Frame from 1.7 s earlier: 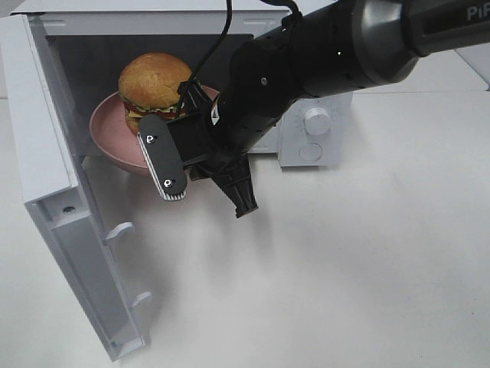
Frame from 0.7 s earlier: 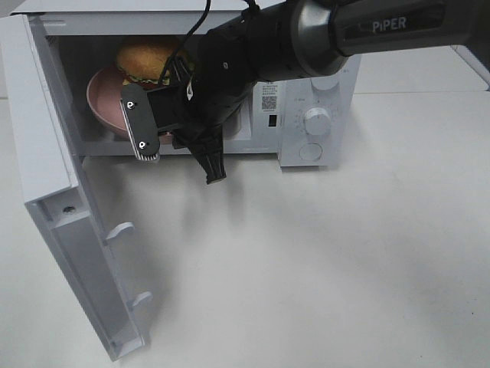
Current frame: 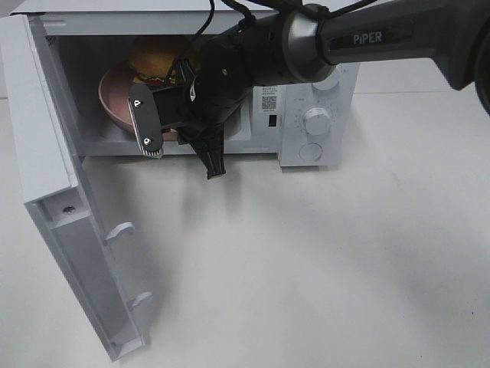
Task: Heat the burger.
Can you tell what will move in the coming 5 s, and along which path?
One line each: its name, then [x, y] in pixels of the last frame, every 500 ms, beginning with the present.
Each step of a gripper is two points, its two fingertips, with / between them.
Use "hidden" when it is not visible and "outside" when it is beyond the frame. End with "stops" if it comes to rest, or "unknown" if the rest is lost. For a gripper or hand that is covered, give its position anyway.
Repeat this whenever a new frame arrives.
pink plate: [160, 97] [163, 95] [165, 94] [167, 97] [168, 100] stops
burger: [162, 67] [165, 67] [168, 67] [168, 70] [168, 73] stops
right gripper: [177, 123]/[179, 135] [178, 122]/[181, 133] [180, 120]/[182, 132] [181, 116]/[184, 135] [182, 112]/[185, 138] [183, 107]/[186, 141] [188, 104]/[192, 148] [196, 103]/[199, 156] [217, 111]/[219, 168] [240, 120]/[240, 181] [299, 145]/[283, 211]

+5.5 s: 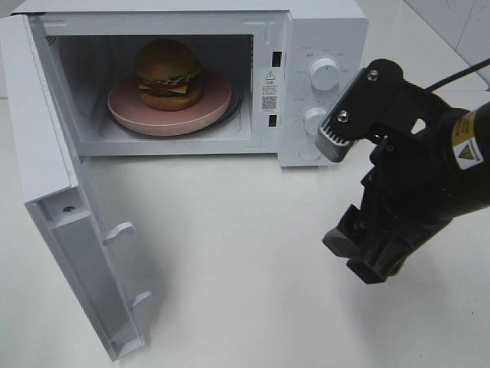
right gripper: [357, 170]/[325, 241] [438, 207]/[398, 267] [488, 192]/[458, 254] outside outside outside outside outside outside outside outside

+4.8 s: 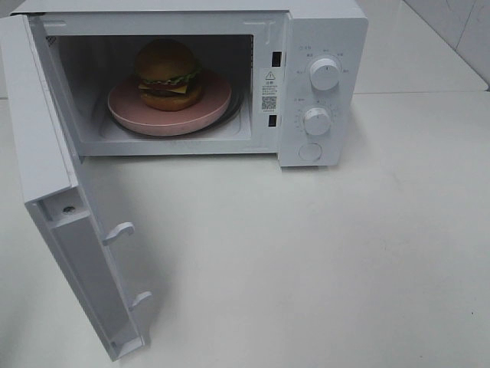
white microwave door: [64, 179] [64, 179] [64, 179] [64, 179] [91, 158] [135, 122] [155, 97] [155, 98] [155, 94] stops
left gripper: outside outside outside [5, 123]/[8, 135] [41, 120]/[45, 131] [103, 115]/[106, 125] [153, 97]/[158, 106] [186, 75]/[192, 81] [201, 71]/[219, 77] [211, 74]/[227, 82] [217, 134]/[243, 125]

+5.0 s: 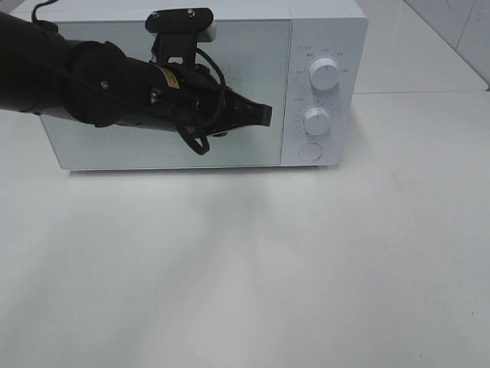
left gripper: [217, 134]/[243, 125] [159, 176]/[238, 192] [80, 202]/[162, 221] [8, 192]/[94, 199] outside outside outside outside outside outside outside

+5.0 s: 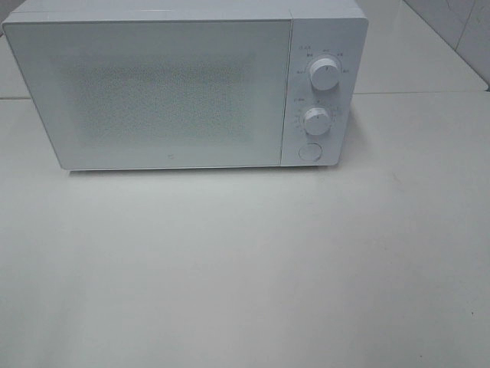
right gripper: outside outside outside outside [466, 71]/[487, 72] [395, 124]/[463, 124] [346, 146]/[414, 146] [317, 126]/[378, 127] [307, 108]/[365, 109] [292, 109]/[348, 110] [293, 109]/[347, 110]

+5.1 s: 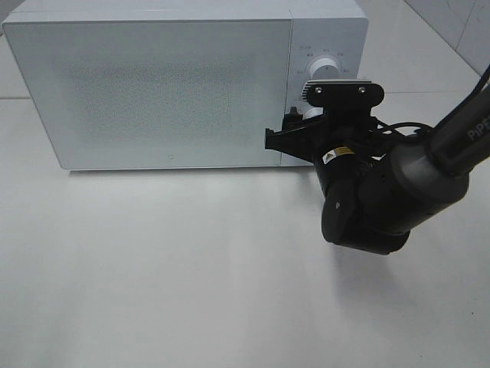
right gripper: [293, 110]/[347, 110] [285, 115]/[339, 115] [287, 116]/[338, 116] [292, 116]/[336, 117] [297, 116]/[333, 118] [301, 116]/[330, 119] [308, 113]/[325, 123] [315, 110]/[318, 130] [319, 108]/[314, 133] stops

